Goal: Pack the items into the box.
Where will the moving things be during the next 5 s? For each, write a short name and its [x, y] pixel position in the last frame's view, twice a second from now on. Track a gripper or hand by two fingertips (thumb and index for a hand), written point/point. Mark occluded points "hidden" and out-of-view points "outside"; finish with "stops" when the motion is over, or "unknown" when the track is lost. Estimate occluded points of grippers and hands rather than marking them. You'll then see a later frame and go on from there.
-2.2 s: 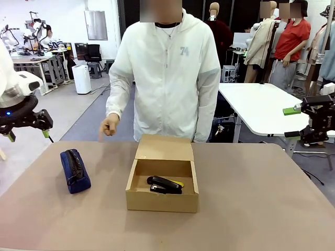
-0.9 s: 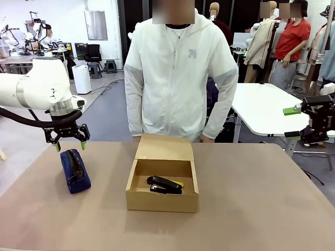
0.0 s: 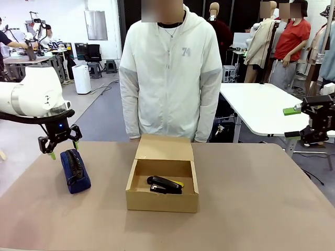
navy blue zippered pencil case: [75, 171] [75, 171] [75, 171] [76, 171] [77, 171] [73, 164] [62, 148] [62, 147] [89, 144] [133, 137] [153, 144]
robot's left gripper: [76, 149]/[54, 158] [81, 153]/[60, 162] [82, 163]/[60, 172] [80, 166]/[65, 172] [76, 169]/[71, 170] [74, 168]/[72, 169] [64, 146]/[62, 146] [62, 146]/[61, 146] [79, 139]/[78, 139] [141, 134]/[140, 133] [160, 145]/[160, 144]

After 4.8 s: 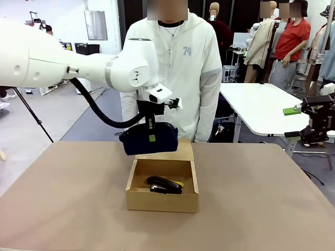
navy blue zippered pencil case: [150, 139] [158, 151] [162, 169] [163, 178] stops
hand on the left: [139, 150]/[136, 157] [139, 150]/[136, 157] [139, 150]/[136, 157] [139, 150]/[136, 157] [139, 150]/[136, 157] [139, 150]/[136, 157] [139, 150]/[136, 157] [139, 149]/[136, 157] [139, 149]/[136, 156] [140, 149]/[136, 156] [147, 136]/[144, 143]
robot's left gripper: [154, 140]/[154, 139] [161, 153]/[162, 152] [167, 170]/[167, 170] [167, 181]/[167, 180] [166, 183]/[167, 179] [165, 175]/[165, 167] [159, 153]/[157, 143] [128, 127]/[118, 122] [75, 112]/[63, 125] [58, 104]/[52, 124] [62, 105]/[54, 123]

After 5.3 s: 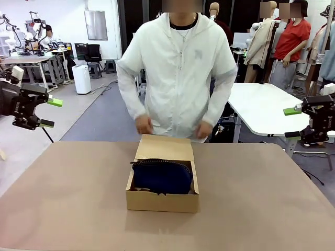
hand on the left: [152, 129]/[148, 136] [139, 2]/[134, 0] [149, 122]/[138, 132] [151, 143]/[140, 154] [151, 140]/[141, 152] [145, 144]/[138, 153] [140, 147]/[136, 155] stops
hand on the right: [196, 131]/[198, 139] [215, 2]/[222, 0] [174, 124]/[182, 134] [169, 143]/[178, 154] [173, 140]/[181, 151] [189, 143]/[194, 153] [205, 146]/[207, 154] [208, 144]/[211, 152] stops
robot's left gripper: [61, 105]/[54, 123] [61, 105]/[54, 124] [61, 105]/[54, 124] [61, 105]/[54, 124] [83, 109]/[73, 126] [104, 121]/[92, 137] [105, 120]/[93, 136] [122, 124]/[114, 142] [139, 137]/[132, 154] [148, 132]/[144, 150] [151, 131]/[149, 148]
robot's right gripper: [285, 136]/[284, 113] [285, 136]/[284, 113] [285, 136]/[284, 113] [285, 136]/[284, 113] [264, 138]/[258, 120] [229, 151]/[216, 141] [229, 151]/[215, 141] [212, 152]/[202, 139] [197, 158]/[189, 143] [188, 156]/[185, 139] [188, 154]/[185, 138]

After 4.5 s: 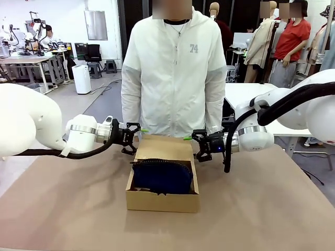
cardboard box with hinged lid: [163, 175] [163, 175] [163, 174] [163, 170] [163, 165] [163, 164] [163, 164] [163, 163] [163, 164] [162, 169] [162, 174]
robot's left gripper: [148, 132]/[144, 150] [151, 131]/[149, 148] [152, 135]/[151, 146] [154, 128]/[153, 140] [153, 121]/[152, 132] [153, 124]/[152, 135] [153, 124]/[152, 134] [154, 131]/[153, 137] [151, 139]/[151, 141] [148, 147]/[151, 145] [145, 154]/[149, 150]
robot's right gripper: [188, 156]/[185, 139] [188, 154]/[185, 138] [185, 150]/[184, 140] [186, 148]/[184, 138] [188, 134]/[188, 126] [189, 133]/[189, 126] [189, 134]/[188, 127] [188, 130]/[189, 127] [188, 137]/[190, 138] [187, 142]/[186, 146] [186, 146]/[185, 151]

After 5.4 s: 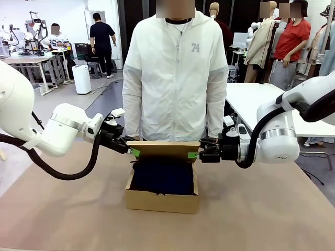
cardboard box with hinged lid: [162, 177] [162, 182] [162, 182] [162, 182] [162, 185] stops
robot's left gripper: [141, 154]/[147, 148] [128, 157]/[132, 150] [113, 137]/[114, 135] [136, 130]/[137, 130] [147, 155]/[149, 155] [147, 163]/[149, 162] [147, 170]/[149, 166] [148, 175]/[149, 167] [148, 175]/[150, 167] [147, 155]/[150, 146] [113, 130]/[125, 133]
robot's right gripper: [188, 145]/[188, 153] [208, 145]/[207, 153] [220, 135]/[217, 136] [185, 133]/[182, 135] [180, 152]/[178, 158] [179, 162]/[177, 171] [178, 165]/[174, 174] [176, 166]/[173, 176] [176, 166]/[173, 176] [184, 142]/[185, 142] [209, 141]/[212, 125]

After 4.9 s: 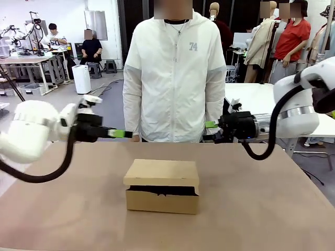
hand on the left: [140, 146]/[136, 154] [138, 147]/[135, 155] [139, 139]/[137, 146] [141, 139]/[140, 145] [144, 178]/[139, 189] [142, 184]/[139, 191] [145, 184]/[140, 192] [156, 176]/[142, 187] [157, 156]/[149, 167] outside outside
hand on the right: [207, 146]/[210, 154] [206, 147]/[209, 155] [199, 139]/[199, 146] [187, 138]/[185, 145] [178, 182]/[180, 192] [180, 186]/[183, 193] [178, 186]/[182, 195] [166, 172]/[179, 187] [171, 156]/[179, 169] [182, 149]/[187, 159] [195, 149]/[198, 156]
robot's left gripper: [125, 135]/[133, 134] [75, 116]/[89, 133] [68, 116]/[77, 138] stops
robot's right gripper: [203, 138]/[206, 125] [244, 137]/[250, 116] [262, 137]/[268, 116] [259, 137]/[265, 116] stops

